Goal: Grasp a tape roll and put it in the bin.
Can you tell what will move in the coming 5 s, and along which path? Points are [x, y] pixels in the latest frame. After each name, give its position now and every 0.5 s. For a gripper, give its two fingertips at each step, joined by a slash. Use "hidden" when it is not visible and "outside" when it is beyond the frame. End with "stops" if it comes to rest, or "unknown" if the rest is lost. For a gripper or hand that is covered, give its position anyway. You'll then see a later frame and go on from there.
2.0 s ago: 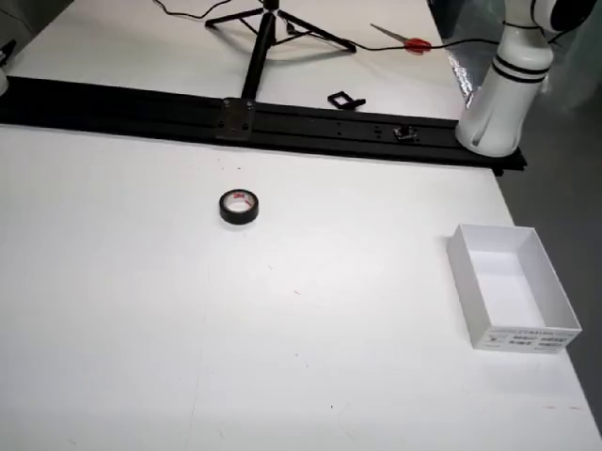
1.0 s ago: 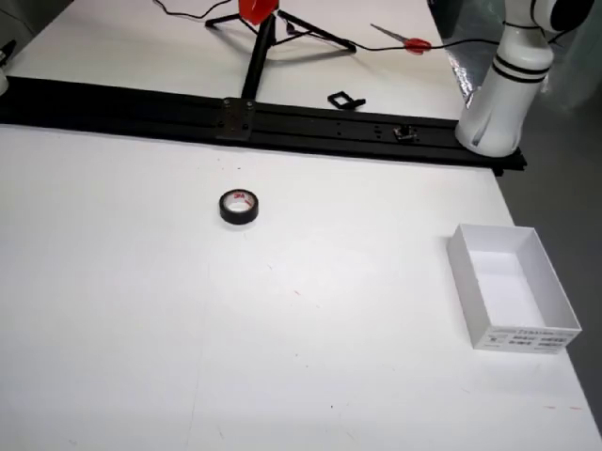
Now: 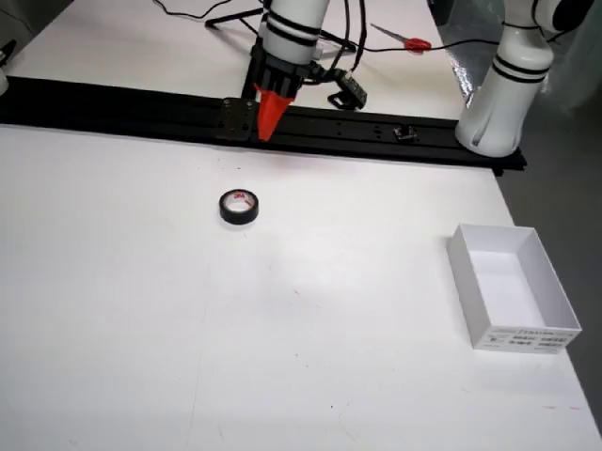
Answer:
black tape roll: [239, 207] [239, 207] [239, 207] [239, 207] [239, 210] [240, 209] [284, 198] [386, 192] [500, 199] [536, 225] [536, 247]
gripper: [263, 137]/[274, 121] [248, 170]/[262, 152] [244, 183]/[259, 164] [239, 195]/[254, 176] [245, 193]/[246, 192] [251, 192]/[251, 192] [270, 167]/[270, 167] [384, 159]/[383, 159] [492, 170]/[491, 169] [525, 198]/[524, 197] [525, 221]/[524, 220]

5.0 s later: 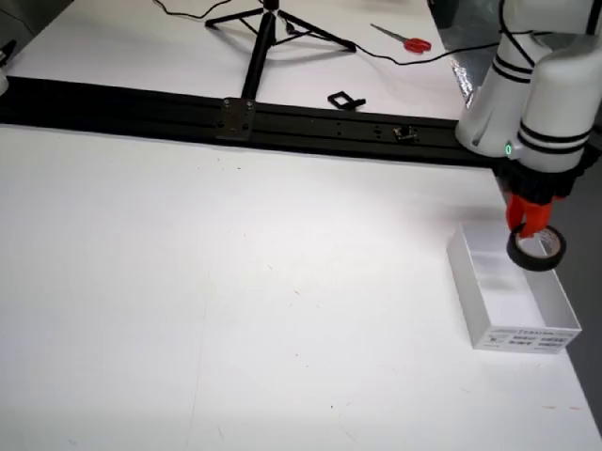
black tape roll: [536, 247] [500, 274] [491, 276] stops
gripper: [525, 221]/[524, 220] [525, 235]/[509, 222] [508, 230]/[507, 229] [475, 183]/[474, 183] [394, 102]/[394, 102] [341, 22]/[341, 22] outside outside outside outside outside

